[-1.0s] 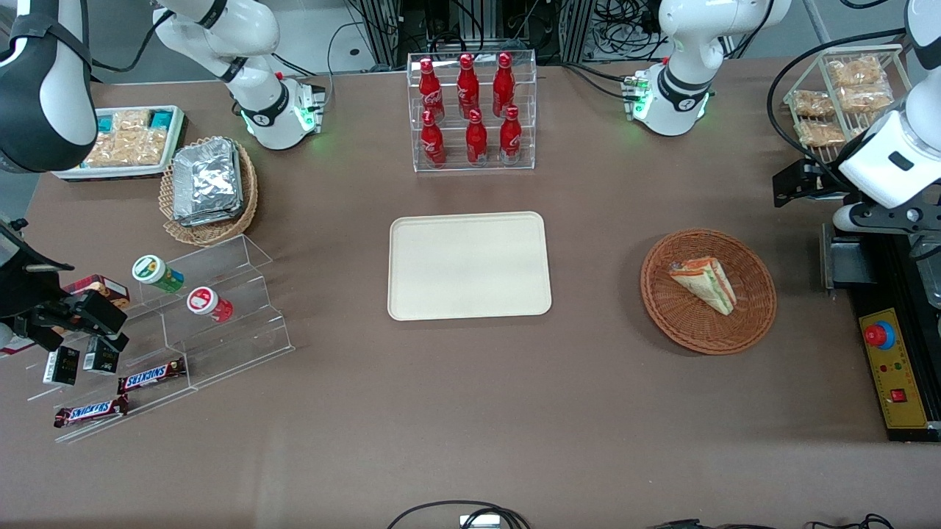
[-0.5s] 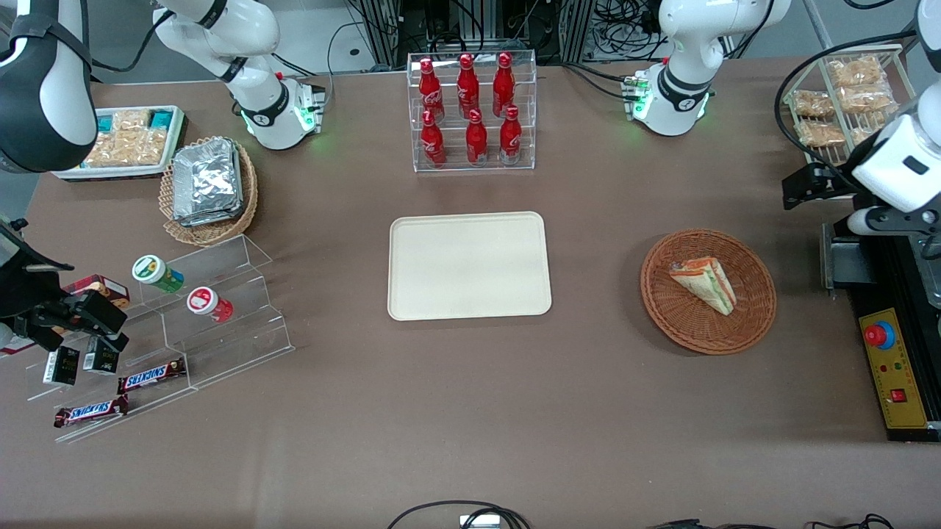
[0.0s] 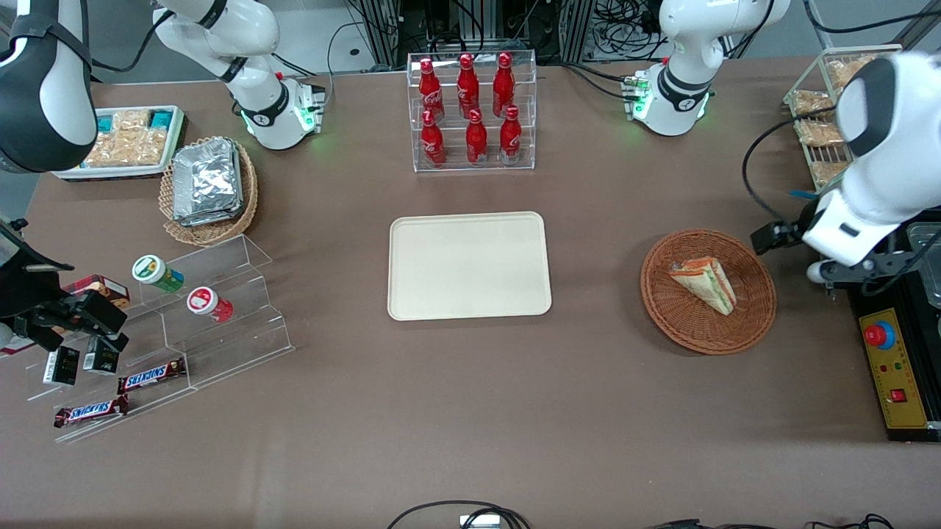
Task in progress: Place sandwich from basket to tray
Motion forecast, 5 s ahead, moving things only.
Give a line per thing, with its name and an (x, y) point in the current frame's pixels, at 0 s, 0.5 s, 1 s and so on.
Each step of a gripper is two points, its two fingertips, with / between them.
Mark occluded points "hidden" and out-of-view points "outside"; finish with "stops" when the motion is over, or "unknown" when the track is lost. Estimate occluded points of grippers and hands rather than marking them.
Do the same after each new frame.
wrapped triangular sandwich: (706, 284) (706, 284) (706, 284) (706, 284) (706, 284) (706, 284) (706, 279) (661, 274) (616, 268) (571, 262) (533, 253)
gripper: (760, 250)/(813, 243) (730, 269)/(772, 254) (718, 281)/(752, 259) (702, 286)/(732, 263) (694, 286)/(721, 264) (698, 282)/(710, 273) (700, 274)/(708, 269) (697, 261)/(704, 257) (632, 250)/(640, 249) (565, 239)/(574, 239) (523, 234)/(530, 234)

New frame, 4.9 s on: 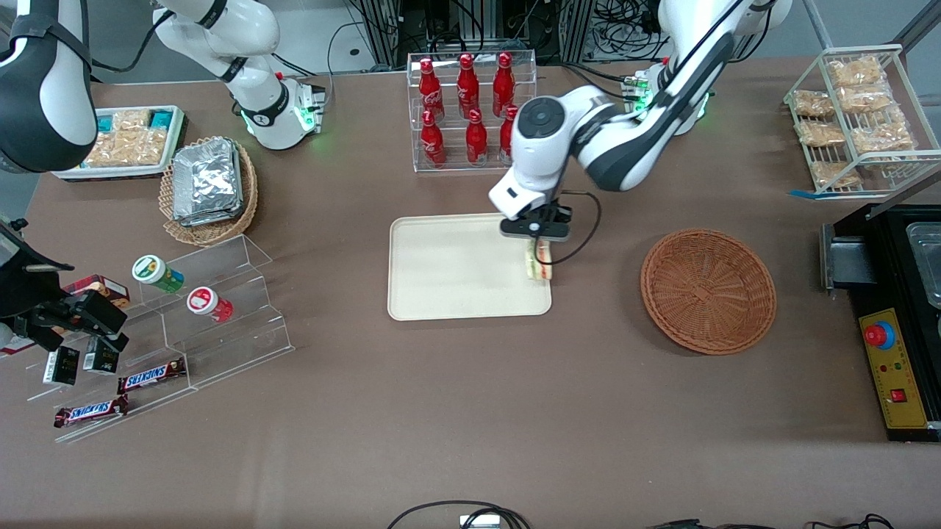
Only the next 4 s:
wrapped triangular sandwich: (538, 254) (519, 252) stops
gripper: (533, 233)/(541, 234) (512, 237)/(519, 238) (506, 239)/(517, 239) (497, 255)/(535, 252) (529, 290)/(570, 277) (589, 321)/(631, 298) (635, 315)/(678, 290) (734, 266)/(787, 247) (803, 210)/(863, 203)

